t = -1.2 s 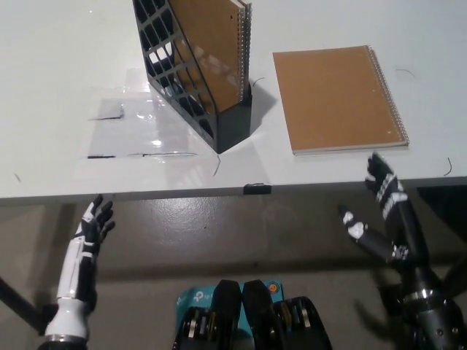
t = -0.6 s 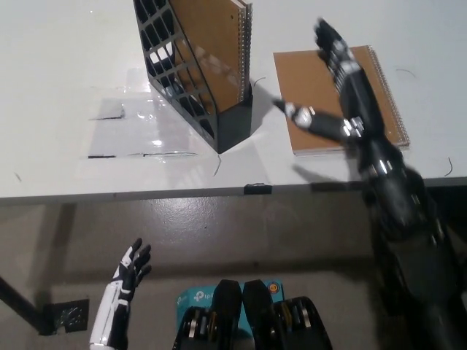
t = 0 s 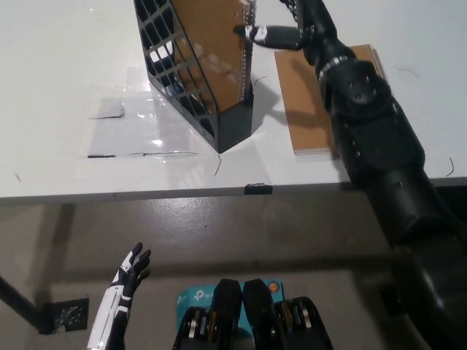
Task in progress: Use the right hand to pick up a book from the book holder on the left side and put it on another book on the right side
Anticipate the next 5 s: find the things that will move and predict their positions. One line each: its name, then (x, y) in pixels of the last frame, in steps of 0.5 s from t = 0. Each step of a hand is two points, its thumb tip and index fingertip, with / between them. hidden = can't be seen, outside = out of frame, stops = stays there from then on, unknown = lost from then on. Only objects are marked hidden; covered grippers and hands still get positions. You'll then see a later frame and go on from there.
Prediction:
brown spiral notebook: (207, 47) (207, 47) (207, 47) (200, 46) (198, 41) (210, 26) (226, 7) (290, 9) (357, 6) (349, 50) (321, 109)
left robot hand: (132, 253)/(141, 243) (130, 249)/(139, 238) (126, 246)/(136, 236) (127, 244)/(137, 233) (128, 239)/(138, 229) (131, 238)/(141, 227) (134, 238)/(144, 227) (134, 239)/(143, 229) (133, 243)/(142, 232) (131, 245)/(141, 235) (129, 247)/(139, 236)
right robot hand: (233, 29)/(280, 0) (206, 23)/(252, 0) (206, 46)/(255, 0) (210, 37)/(255, 0) (214, 19)/(253, 0) outside outside outside outside outside (337, 33)/(354, 45)

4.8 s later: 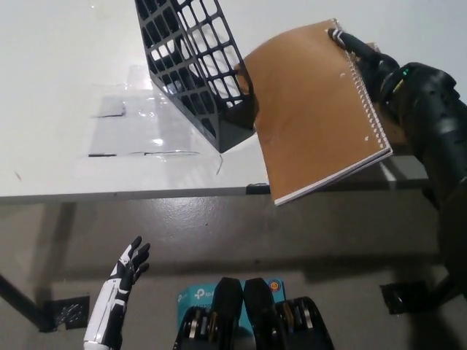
brown spiral notebook: (315, 109) (330, 109) (369, 75) (358, 71) (358, 74) (347, 87) (342, 101) stops
brown spiral notebook: hidden (333, 111) (364, 80) (337, 95) stops
left robot hand: (131, 247)/(140, 236) (126, 246)/(136, 236) (126, 246)/(136, 235) (126, 246)/(136, 235) (126, 246)/(136, 235) (126, 246)/(136, 235) (127, 241)/(137, 230) (128, 221)/(138, 210) (131, 202)/(141, 191) (133, 194)/(143, 183) (128, 192)/(138, 181)
right robot hand: (328, 31)/(346, 44) (350, 35)/(366, 46) (395, 0)/(406, 7) (388, 0)/(394, 0) (392, 0)/(391, 1) (407, 0)/(386, 6) (410, 0)/(383, 2) outside (402, 58)/(446, 20) (374, 165)/(427, 102) (301, 217)/(349, 131)

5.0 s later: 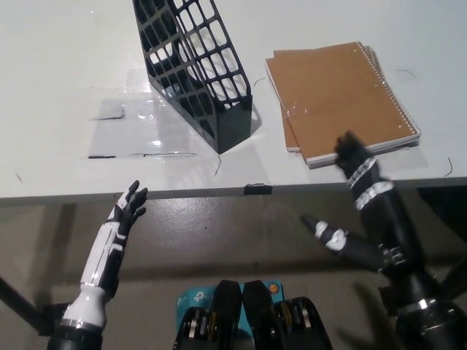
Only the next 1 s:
left robot hand: (128, 192)/(138, 181) (131, 217)/(141, 206) (134, 223)/(144, 213)
right robot hand: (301, 217)/(349, 131) (297, 254)/(331, 184) (301, 260)/(330, 195)

